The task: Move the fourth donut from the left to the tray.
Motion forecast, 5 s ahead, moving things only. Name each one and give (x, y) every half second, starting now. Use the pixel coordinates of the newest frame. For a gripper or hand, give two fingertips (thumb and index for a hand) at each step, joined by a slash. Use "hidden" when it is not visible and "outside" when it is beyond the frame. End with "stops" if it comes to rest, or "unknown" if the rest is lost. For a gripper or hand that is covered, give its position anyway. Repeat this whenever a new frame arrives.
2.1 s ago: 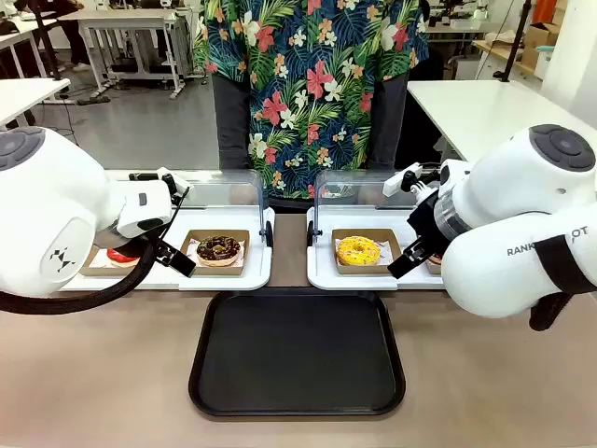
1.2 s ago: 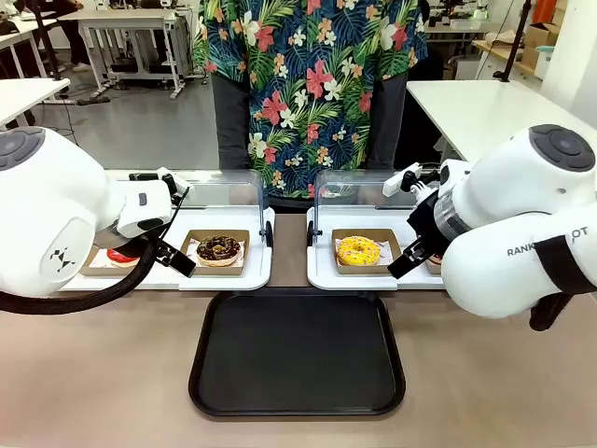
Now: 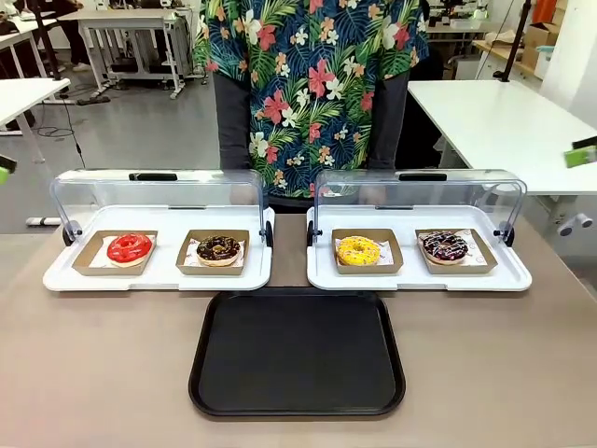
robot's left gripper: (16, 187)/(24, 175) outside outside stops
robot's right gripper: (568, 152)/(560, 160) outside outside stops

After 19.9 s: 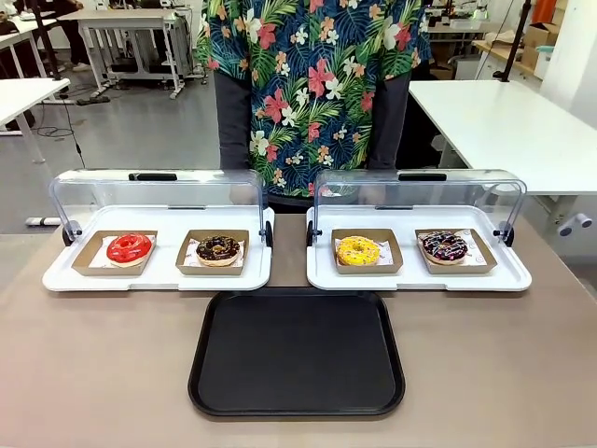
hand on the left: (255, 207)/(246, 220) (255, 207)/(246, 220) (255, 207)/(246, 220) (255, 207)/(246, 220) (256, 207)/(247, 220) (257, 208)/(248, 221) (253, 208)/(244, 221) (238, 208)/(230, 221) (224, 208)/(216, 221) (226, 208)/(217, 221) (243, 208)/(235, 221)
hand on the right: (362, 207)/(369, 220) (362, 207)/(369, 220) (362, 207)/(369, 220) (362, 207)/(369, 220) (363, 206)/(370, 219) (442, 149)/(440, 170) (465, 143)/(467, 171) (468, 148)/(472, 178) stops
robot's right gripper: outside outside outside outside outside outside outside outside outside outside (595, 154)/outside

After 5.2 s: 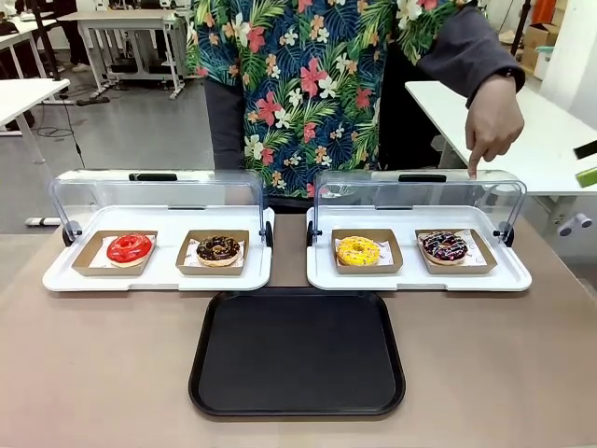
hand on the right: (470, 149)/(472, 177) (471, 149)/(472, 177) (471, 149)/(472, 177) (470, 149)/(472, 177) (469, 149)/(471, 177) (470, 149)/(472, 177) (470, 149)/(472, 177) (470, 149)/(472, 177) (470, 149)/(472, 177) (471, 149)/(472, 177) (446, 142)/(443, 169)
robot's right gripper: (573, 158)/(576, 181) (537, 209)/(551, 242) (523, 226)/(539, 261) (511, 225)/(524, 261) (492, 233)/(502, 269) (480, 243)/(489, 279) (479, 241)/(488, 276) (477, 242)/(485, 277) (476, 259)/(478, 267) (477, 264)/(479, 272) (477, 268)/(477, 269)

